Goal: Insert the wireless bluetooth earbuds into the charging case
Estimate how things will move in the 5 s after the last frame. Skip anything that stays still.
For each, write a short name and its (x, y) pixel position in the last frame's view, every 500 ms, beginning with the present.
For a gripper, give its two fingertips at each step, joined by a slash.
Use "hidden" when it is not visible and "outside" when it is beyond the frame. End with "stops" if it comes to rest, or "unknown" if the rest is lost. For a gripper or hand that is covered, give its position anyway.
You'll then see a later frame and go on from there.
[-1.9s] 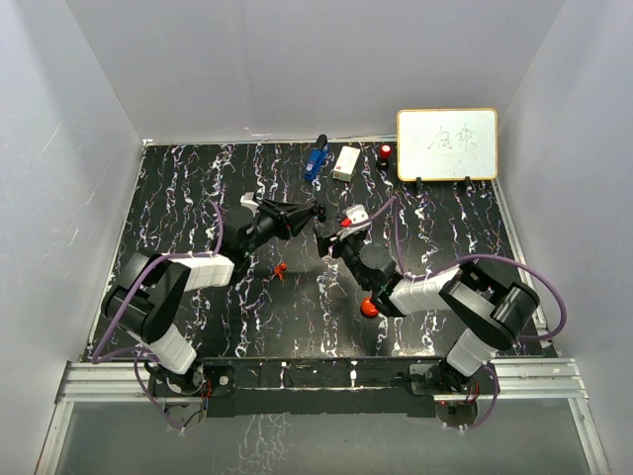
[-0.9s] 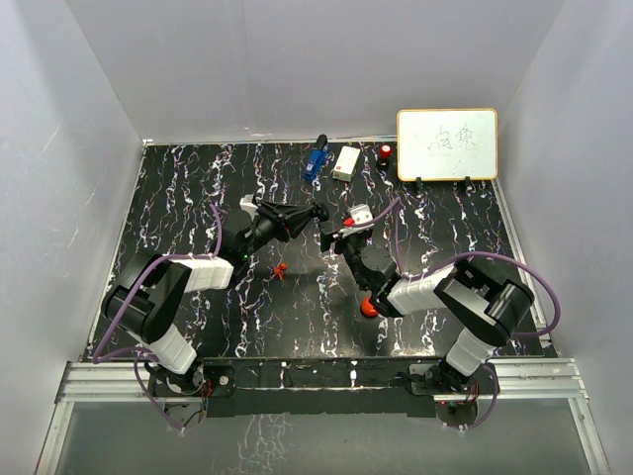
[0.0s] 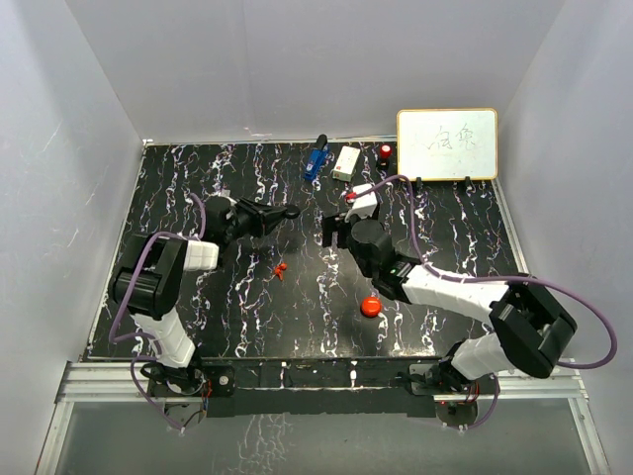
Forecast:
black earbud charging case: (292, 212) (285, 211) (279, 218) stops
red earbud charging case: (370, 307) (370, 307) (370, 307) (370, 307) (370, 307) (370, 307) (370, 307) hidden hidden (314, 265) (314, 264)
robot's left gripper: (287, 213)/(287, 210) (279, 209)/(281, 206) (274, 215)/(277, 213) (261, 222)/(276, 210) (248, 198)/(264, 185) (272, 225)/(289, 214) (274, 230)/(290, 220) (271, 237)/(288, 227) (270, 250)/(286, 239) (272, 251)/(287, 240) (267, 249)/(282, 238)
robot's right gripper: (323, 220)/(349, 213) (330, 241)/(356, 235) (339, 263)/(364, 258) (351, 277)/(377, 276) (354, 299)/(381, 301) (355, 309)/(383, 311) (359, 307)/(375, 307) (335, 291)/(350, 290) (311, 271)/(326, 269) (305, 267)/(327, 264) (309, 266)/(328, 261)

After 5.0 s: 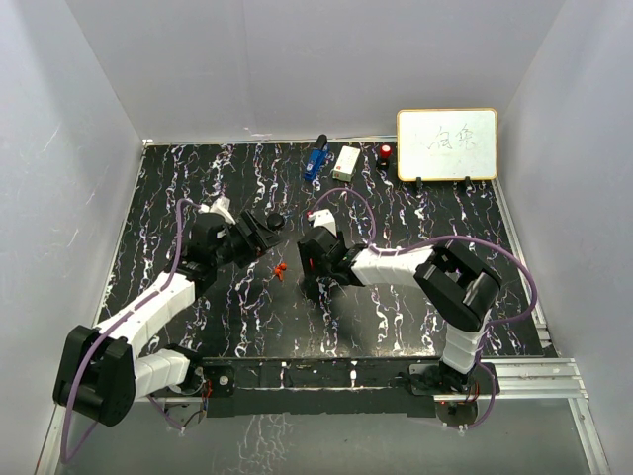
red earbud charging case: (315, 264) hidden hidden (307, 247) (306, 244) (305, 241) hidden (312, 218) (311, 221) (313, 223) (315, 224)
robot's left gripper: (267, 249)/(282, 238) (271, 247)/(283, 237) (290, 246)/(298, 237) (299, 244)/(305, 238) (303, 245)/(307, 241) (304, 244)/(306, 242) (301, 231)/(303, 229) (307, 218)/(308, 216) (307, 221)/(307, 220) (310, 224)/(310, 222) (312, 224)/(312, 222)
robot's right gripper: (309, 266)/(328, 261) (317, 269)/(331, 264) (306, 248)/(318, 241) (301, 253)/(313, 244) (298, 250)/(310, 241) (296, 248)/(311, 238) (317, 226)/(338, 218) (325, 225)/(339, 224) (325, 218)/(333, 220) (323, 217)/(329, 220) (322, 219)/(326, 222)

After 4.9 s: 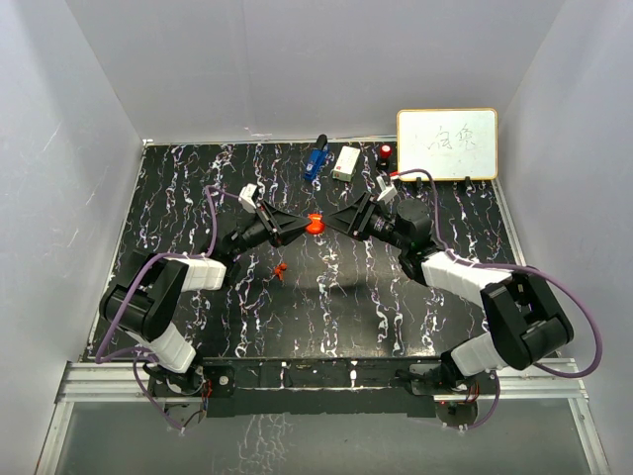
red earbud charging case: (315, 224) (315, 224) (315, 223) (316, 224) (319, 224) (322, 226) (326, 232) (329, 238) (331, 242) stops
robot's left gripper: (312, 224)/(312, 222) (313, 225)/(313, 223) (314, 224)/(313, 221) (315, 228)/(314, 220) (314, 233)/(315, 224) (314, 235)/(315, 226) (309, 245)/(312, 234) (279, 255)/(291, 246) (269, 275)/(284, 267) (271, 278)/(287, 271) (275, 272)/(291, 265)
robot's right gripper: (323, 219)/(327, 222) (321, 221)/(325, 223) (322, 220)/(323, 221) (323, 221)/(324, 222) (325, 220)/(326, 221) (326, 218)/(327, 220) (328, 217)/(330, 218) (332, 230)/(334, 231) (334, 237)/(336, 238) stops

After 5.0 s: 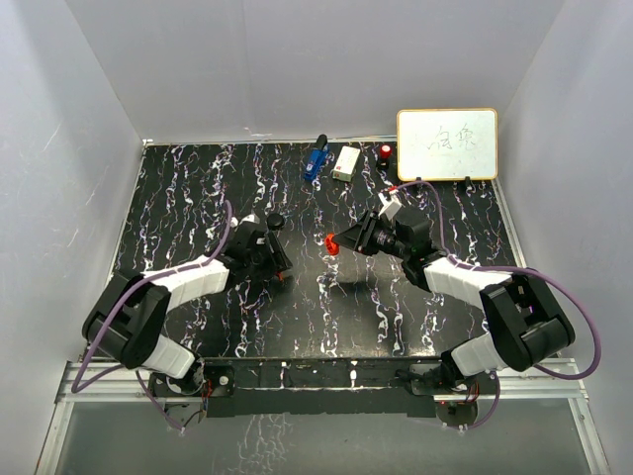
red earbud charging case: (331, 244) (332, 247) (332, 247) (332, 247) (332, 248) (332, 249) (332, 249) (332, 249) (330, 251) (323, 244) (320, 239)
red earbud: (279, 272) (279, 272) (278, 273) hidden hidden hidden hidden hidden hidden hidden (315, 223)
robot's left gripper: (276, 272)/(292, 265) (280, 267)/(296, 260) (275, 269)/(291, 264) (277, 271)/(292, 270) (277, 271)/(286, 271) (280, 270)/(286, 270) (281, 269)/(285, 270) (278, 272)/(281, 272) (299, 243)/(302, 243) (312, 230)/(314, 230) (313, 221)/(315, 221)

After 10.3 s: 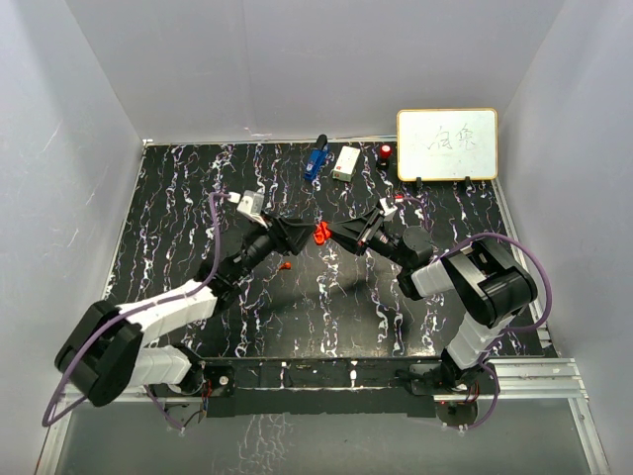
red earbud: (286, 266) hidden hidden hidden hidden hidden hidden hidden hidden hidden (314, 223)
robot's left gripper: (303, 219)/(314, 224) (279, 240)/(295, 242) (282, 251)/(298, 255) (281, 261)/(295, 264) (281, 262)/(294, 266) (283, 262)/(293, 265) (285, 262)/(291, 264) (288, 262)/(291, 263) (291, 240)/(294, 241) (304, 222)/(307, 223) (316, 219)/(319, 220)
robot's right gripper: (327, 228)/(327, 230) (330, 231)/(330, 233) (337, 223)/(338, 224) (337, 225)/(338, 227) (335, 224)/(336, 226) (337, 224)/(338, 226) (337, 224)/(338, 226) (337, 223)/(338, 224) (339, 225)/(340, 227) (335, 229)/(335, 231) (334, 226)/(334, 229)

